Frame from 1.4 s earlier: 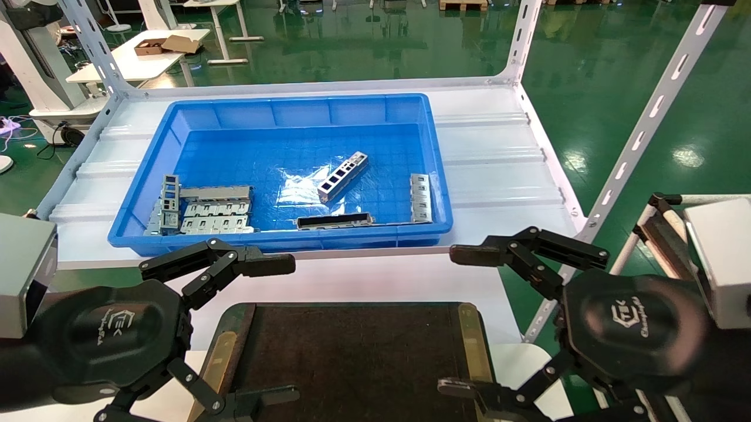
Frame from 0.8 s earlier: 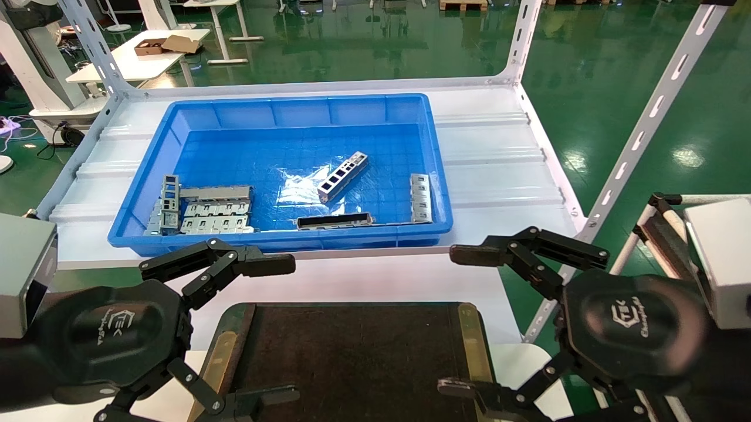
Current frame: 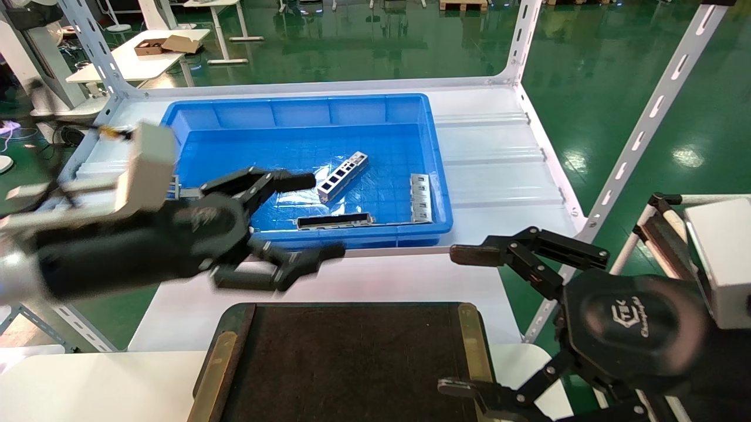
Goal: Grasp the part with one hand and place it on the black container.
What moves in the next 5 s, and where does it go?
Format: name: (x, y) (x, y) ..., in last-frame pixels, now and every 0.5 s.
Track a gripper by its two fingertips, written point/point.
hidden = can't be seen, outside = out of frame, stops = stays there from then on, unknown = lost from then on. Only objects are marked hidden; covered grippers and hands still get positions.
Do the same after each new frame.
perforated silver metal bracket: (343, 176) (343, 176) (343, 176) (343, 176) (342, 175) (342, 164) (345, 115) (366, 201) (385, 322) (384, 375) (364, 341)
robot's left gripper: (325, 227)/(303, 172) (352, 169)/(322, 136) (352, 172)/(321, 146) (345, 178)/(315, 157) (335, 186)/(314, 172) (328, 172)/(319, 167) (334, 136)/(327, 130) (334, 173)/(329, 165) (352, 317)/(348, 307) (367, 383)/(361, 377) (358, 357)/(350, 355)
robot's right gripper: (474, 367)/(476, 266) (474, 367)/(476, 266) (474, 367)/(476, 266) (471, 362)/(473, 269) (461, 345)/(464, 280) (455, 322)/(456, 298) (454, 313)/(455, 307) stops

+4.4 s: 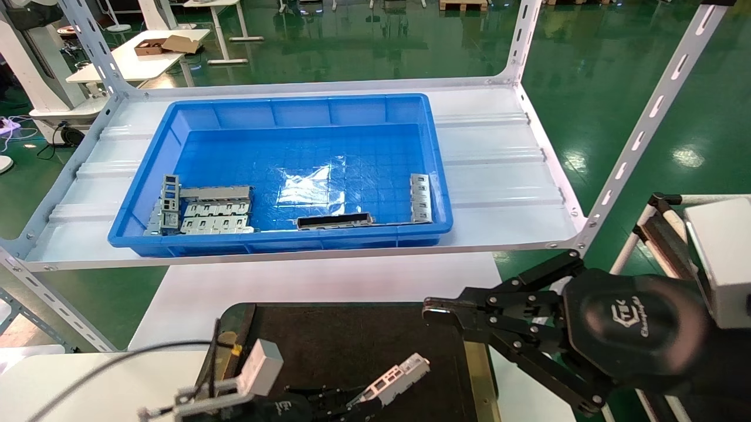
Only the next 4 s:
perforated silver metal bracket: (390, 383) (364, 342) (364, 338) (364, 337) (365, 342) (368, 349) stops
robot's left gripper: (366, 383)/(361, 376) (359, 361)/(352, 358) (359, 352)/(351, 351) (359, 356)/(351, 356) (361, 357)/(352, 357) (368, 346)/(349, 344) (368, 361)/(336, 346) (351, 395)/(320, 360) (327, 413)/(303, 365)
robot's right gripper: (454, 312)/(455, 307) (454, 312)/(455, 307) (454, 312)/(455, 307) (454, 312)/(455, 307) (454, 314)/(455, 306) (456, 329)/(458, 292) (465, 352)/(467, 275) (473, 365)/(475, 267) (474, 367)/(476, 266)

